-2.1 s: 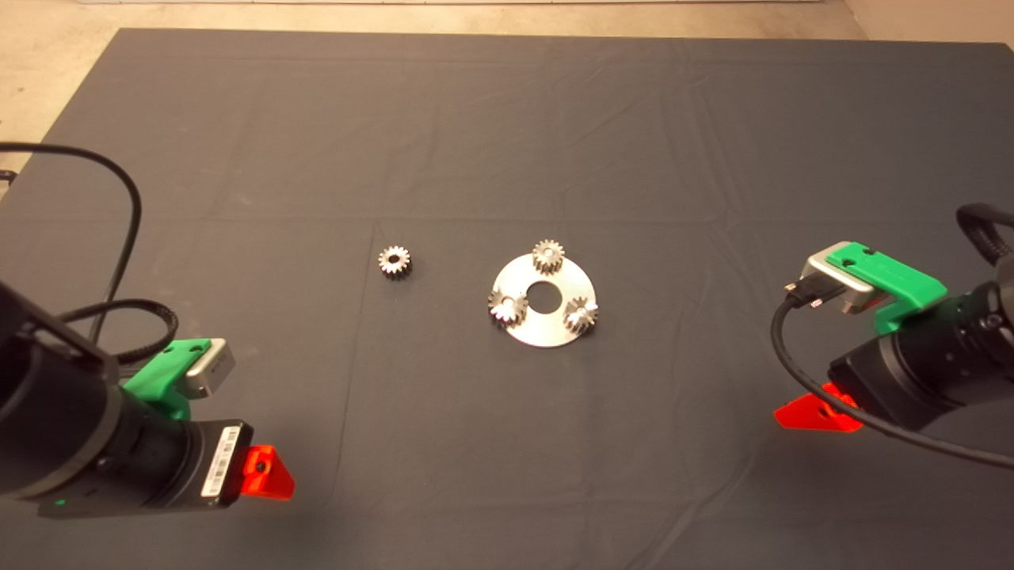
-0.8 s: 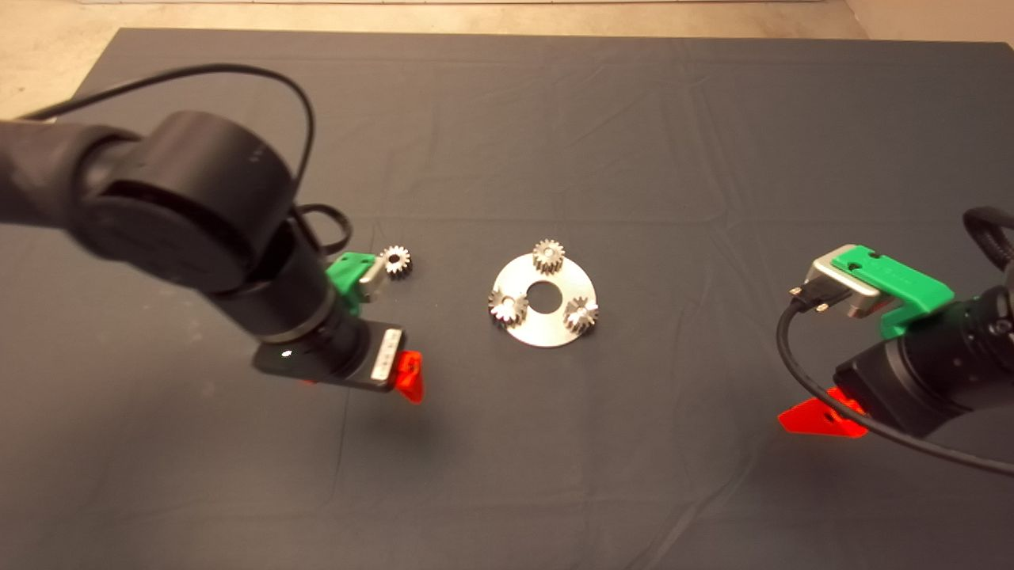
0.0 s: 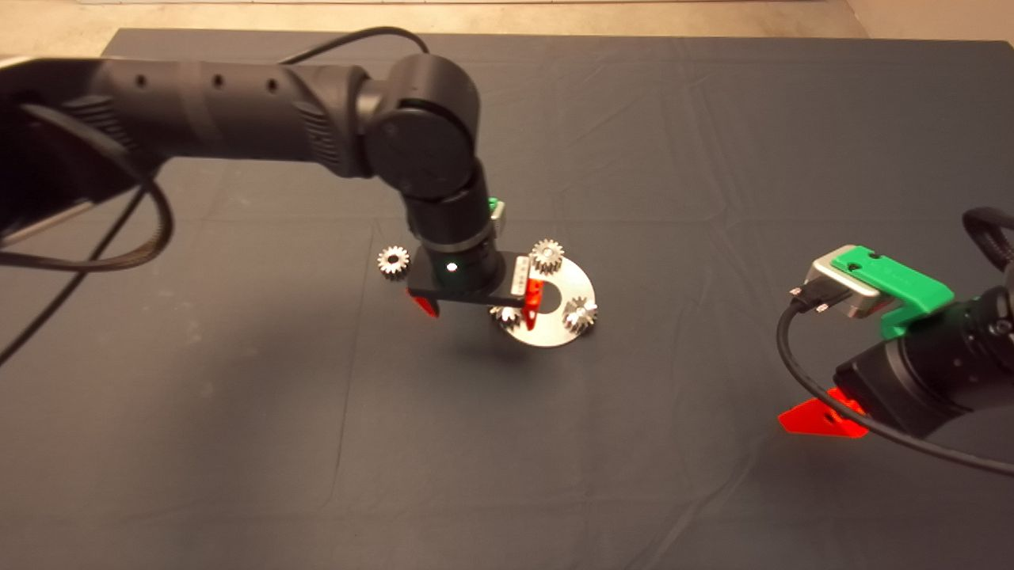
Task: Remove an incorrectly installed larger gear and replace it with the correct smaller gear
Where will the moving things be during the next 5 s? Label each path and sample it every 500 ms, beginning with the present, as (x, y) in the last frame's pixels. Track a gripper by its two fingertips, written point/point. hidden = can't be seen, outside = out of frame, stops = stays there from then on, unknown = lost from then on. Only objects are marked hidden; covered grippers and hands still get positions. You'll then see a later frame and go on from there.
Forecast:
robot's left gripper: (438, 318)/(518, 323) (480, 306)/(557, 310) (479, 321)/(553, 324) (476, 308)/(547, 311) (480, 311)/(550, 316) (475, 306)/(540, 311) (479, 306)/(537, 311) (484, 306)/(537, 310) (493, 307)/(541, 310) (494, 308)/(535, 311) (494, 308)/(531, 311)

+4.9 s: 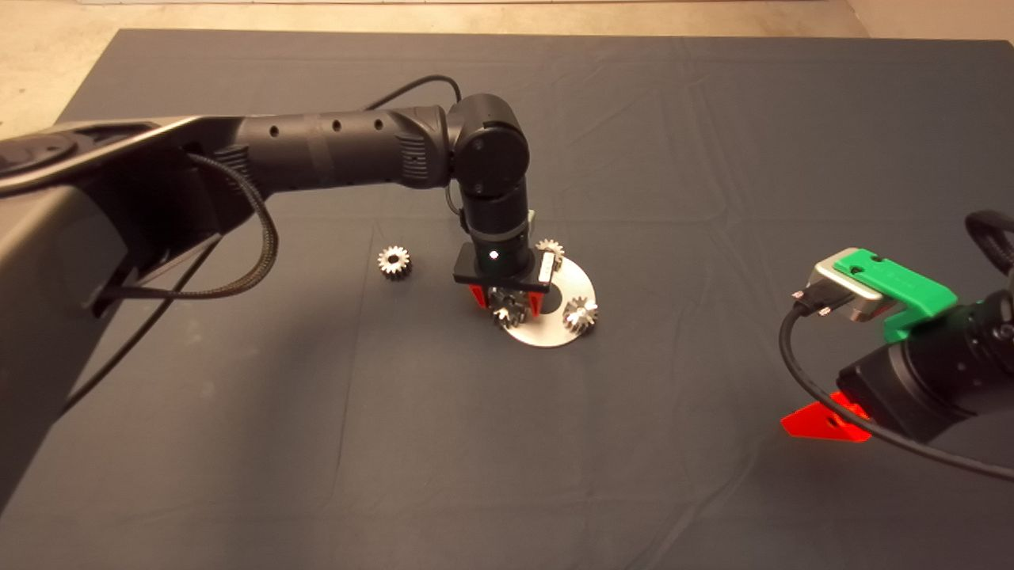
large silver gear: (507, 309) (507, 309) (507, 309) (506, 309) (506, 309) (498, 285) (484, 273) (433, 304) (379, 350) stops
robot's left gripper: (494, 308)/(534, 312) (494, 310)/(529, 312) (496, 310)/(527, 313) (496, 309)/(526, 312) (493, 308)/(523, 310) (487, 291)/(517, 293) (478, 272)/(509, 275) (409, 301)/(443, 302) (367, 351)/(400, 351) stops

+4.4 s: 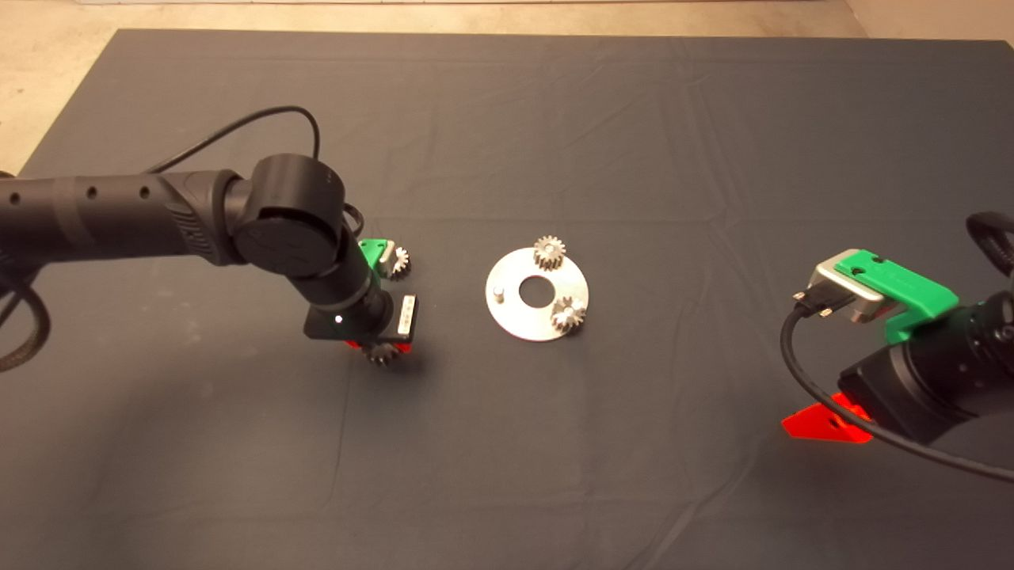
robot's left gripper: (368, 349)/(400, 349) (371, 355)/(403, 355) (373, 354)/(406, 353) (368, 354)/(405, 352) (356, 335)/(399, 331) (358, 303)/(406, 300) (358, 285)/(411, 281) (361, 278)/(413, 273) (370, 266)/(420, 261) stops

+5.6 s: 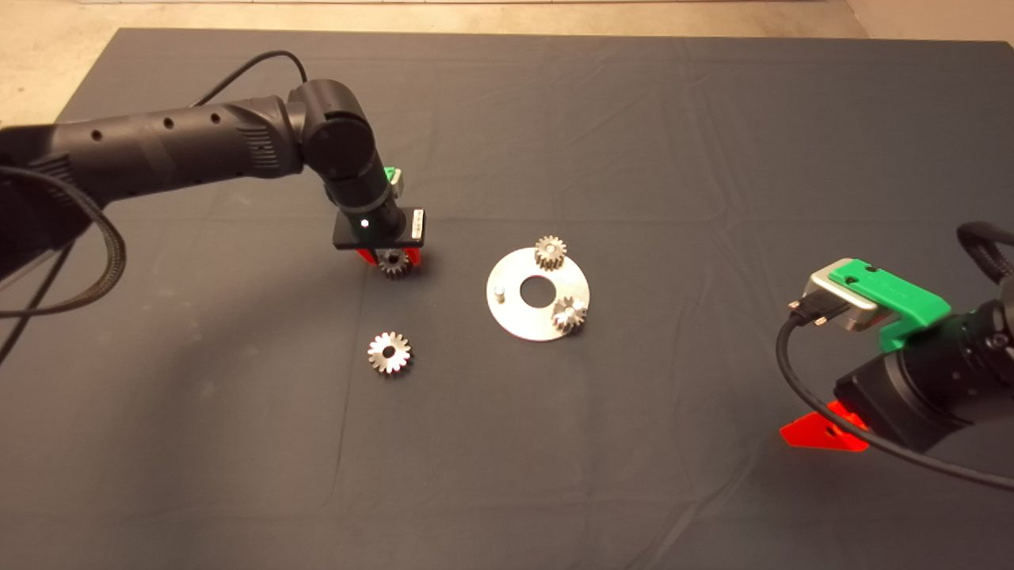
small silver gear: (395, 261) (395, 261) (395, 261) (397, 264) (402, 257) (415, 236) (450, 270) (469, 286) (473, 283) (481, 289) (486, 288)
robot's left gripper: (382, 264)/(412, 261) (385, 266)/(412, 264) (387, 266)/(411, 265) (388, 267)/(410, 266) (399, 274)/(420, 273) (409, 231)/(432, 233) (445, 269)/(469, 275) (463, 282)/(488, 289) (467, 273)/(492, 278) (472, 282)/(496, 286) (481, 268)/(505, 272)

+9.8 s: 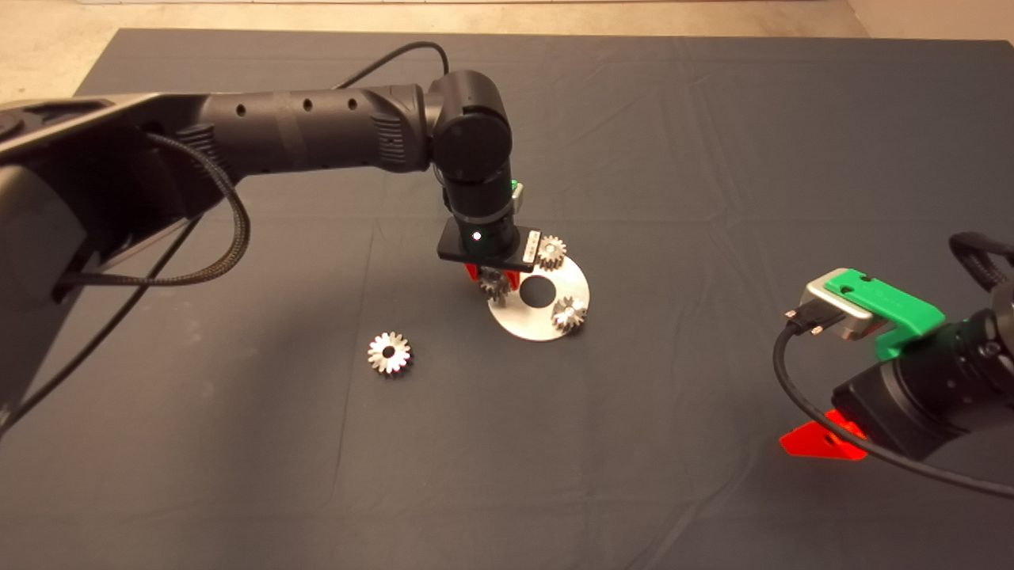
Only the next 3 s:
robot's left gripper: (488, 282)/(510, 285) (489, 282)/(511, 285) (490, 286)/(512, 289) (491, 287)/(513, 290) (490, 291)/(515, 294) (487, 291)/(519, 295) (447, 255)/(490, 261)

